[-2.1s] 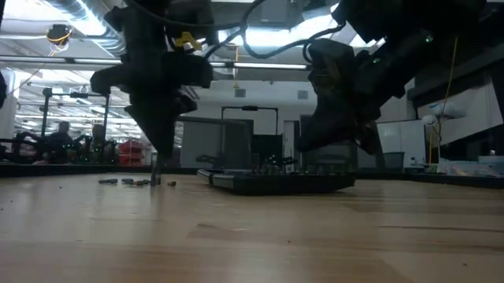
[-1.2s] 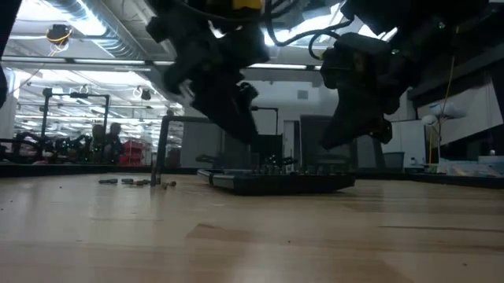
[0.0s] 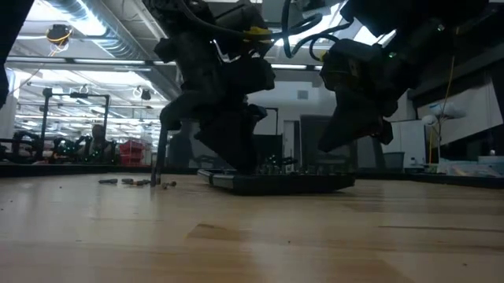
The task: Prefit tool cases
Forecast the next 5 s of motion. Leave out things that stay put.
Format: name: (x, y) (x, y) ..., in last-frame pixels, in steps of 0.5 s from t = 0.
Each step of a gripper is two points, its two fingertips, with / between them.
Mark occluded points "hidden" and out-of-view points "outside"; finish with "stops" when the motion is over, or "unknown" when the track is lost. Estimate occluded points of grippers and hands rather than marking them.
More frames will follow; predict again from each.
small metal screwdriver bit: (253, 171) (259, 163) (223, 157) (158, 160) (144, 174) (133, 186) stops
robot's left gripper: (254, 170)/(248, 172) (254, 171)/(253, 171) (222, 155)/(222, 155) (151, 155)/(150, 155) (198, 140)/(188, 137) (269, 150)/(260, 151) (252, 164)/(245, 166) (258, 169)/(250, 171) (265, 173)/(257, 175) (275, 173)/(271, 175) (278, 167)/(278, 167)

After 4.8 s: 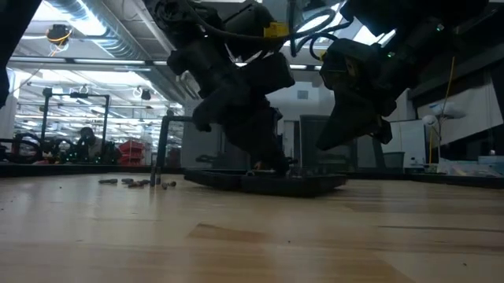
small metal screwdriver bit: hidden (255, 151) (187, 161) (144, 173) (141, 182) stops
small metal screwdriver bit: hidden (272, 170) (272, 170) (272, 170) (272, 170) (269, 169) (261, 169) (252, 169) (243, 168) stops
small metal screwdriver bit: hidden (278, 170) (278, 170) (278, 170) (278, 170) (275, 169) (269, 169) (262, 169) (254, 169) stops
robot's left gripper: (283, 168)/(283, 168) (251, 143)/(251, 143) (152, 147)/(152, 147) (162, 143)/(154, 141) (187, 133)/(183, 129) (188, 132)/(183, 129) (194, 130)/(189, 126) (194, 127)/(188, 122) (193, 118)/(185, 111) (196, 113)/(188, 105) (200, 110)/(193, 102)
robot's right gripper: (316, 143)/(316, 143) (316, 142)/(316, 142) (314, 142)/(314, 142) (316, 136)/(316, 136) (343, 174)/(343, 174) (341, 175)/(341, 175) (340, 176)/(340, 176) (332, 170)/(332, 170) (322, 161)/(322, 161) (340, 164)/(340, 164) (340, 181)/(340, 181)

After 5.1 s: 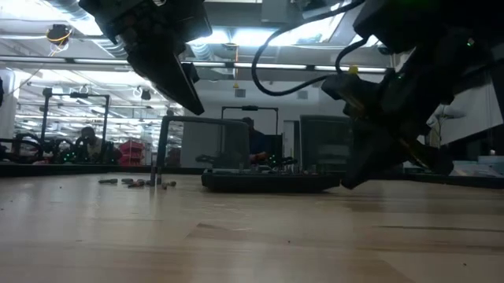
black tool case: (272, 181) (272, 181) (267, 181) (261, 181) (256, 181) (256, 181) (256, 181) (257, 181) (259, 182) (264, 182) (266, 182)
small metal screwdriver bit: (242, 168) (242, 168) (237, 168) (232, 168) (228, 168) (228, 168) (228, 169) (228, 169) (229, 170) (234, 170) (237, 171)
small metal screwdriver bit: (254, 169) (254, 169) (250, 169) (245, 169) (242, 169) (242, 169) (242, 169) (242, 170) (244, 171) (249, 171) (251, 171)
robot's left gripper: (200, 110)/(193, 102) (200, 110)/(193, 102) (200, 110)/(193, 102) (227, 122)/(219, 118) (245, 148)/(239, 147) (233, 154)/(231, 154) (238, 157)/(235, 157) (236, 163)/(233, 163) (229, 173)/(228, 173) (233, 172)/(233, 172) (245, 143)/(245, 143)
robot's right gripper: (340, 181)/(340, 181) (340, 183)/(340, 183) (329, 178)/(329, 178) (366, 169)/(366, 169) (373, 162)/(373, 162) (371, 161)/(371, 161) (370, 161)/(370, 161) (370, 161)/(370, 161) (332, 135)/(332, 135) (281, 149)/(281, 149) (289, 180)/(289, 180)

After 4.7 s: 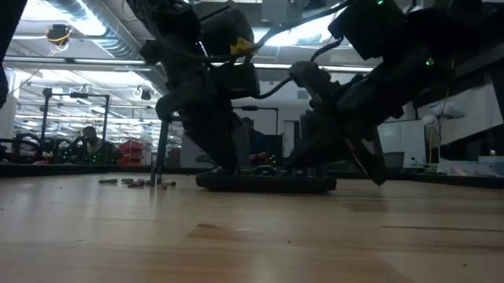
black tool case: (266, 182) (266, 181) (266, 181) (266, 181) (263, 179) (251, 167) (261, 177) (279, 179) (285, 179) stops
small metal screwdriver bit: (237, 171) (237, 171) (237, 171) (237, 171) (237, 166) (235, 149) hidden (264, 167) (266, 165) (269, 153) (229, 147)
small metal screwdriver bit: (251, 171) (251, 171) (251, 171) (251, 171) (250, 167) (245, 154) hidden (272, 168) (275, 169) stops
robot's left gripper: (236, 171)/(236, 171) (241, 127)/(241, 127) (245, 151)/(241, 150) (242, 167)/(238, 165) (241, 176)/(241, 176) (220, 143)/(220, 143) (240, 177)/(240, 177) (262, 166)/(262, 166) (266, 171)/(266, 171) (270, 156)/(270, 156) (220, 141)/(220, 141)
robot's right gripper: (285, 170)/(285, 170) (289, 181)/(289, 181) (289, 181)/(289, 181) (288, 180)/(288, 180) (288, 180)/(288, 180) (285, 178)/(285, 178) (288, 166)/(288, 166) (279, 153)/(279, 153) (277, 159)/(277, 159) (276, 185)/(276, 185) (277, 185)/(277, 185)

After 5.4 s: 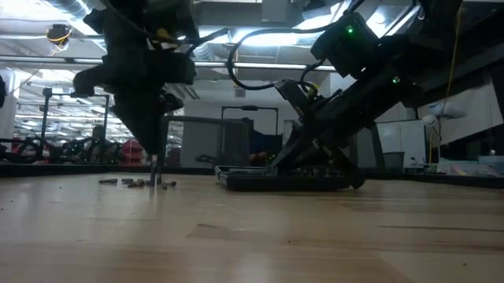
small metal screwdriver bit: (155, 159) (162, 184) stops
small metal screwdriver bit: (273, 171) (280, 169) (280, 169) (279, 169) (279, 171) (280, 171) (280, 171) (273, 157) (214, 150) (148, 170) (122, 182)
robot's left gripper: (156, 152)/(154, 152) (182, 134)/(173, 132) (255, 119)/(250, 115) (273, 151)/(272, 151) (268, 172)/(268, 172) (271, 174)/(271, 174) (273, 173)/(273, 173) (277, 161)/(277, 161) (212, 144)/(212, 144) (150, 168)/(147, 167) (241, 123)/(239, 118)
robot's right gripper: (275, 184)/(275, 184) (279, 159)/(279, 159) (323, 127)/(323, 127) (338, 130)/(338, 130) (338, 130)/(338, 130) (337, 128)/(337, 128) (294, 150)/(294, 150) (300, 183)/(300, 183) (301, 184)/(301, 184) (299, 181)/(299, 181) (303, 137)/(303, 137)

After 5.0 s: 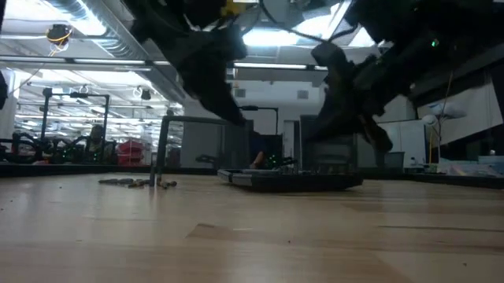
black tool case: (291, 180) (291, 180) (277, 180) (254, 180) (255, 180) (253, 180) (253, 180) (254, 180) (254, 181) (253, 179) (250, 178)
robot's left gripper: (241, 123)/(239, 118) (278, 127)/(276, 123) (220, 133)/(217, 129) (207, 133)/(202, 130) (222, 126)/(218, 126) (234, 154)/(228, 155) (236, 153)/(230, 153) (247, 153)/(242, 153) (243, 172)/(238, 173) (240, 176)/(240, 176) (238, 150)/(238, 150)
robot's right gripper: (303, 137)/(303, 137) (355, 152)/(355, 152) (344, 183)/(344, 183) (318, 173)/(318, 173) (274, 147)/(274, 147) (279, 168)/(279, 168) (282, 171)/(282, 171) stops

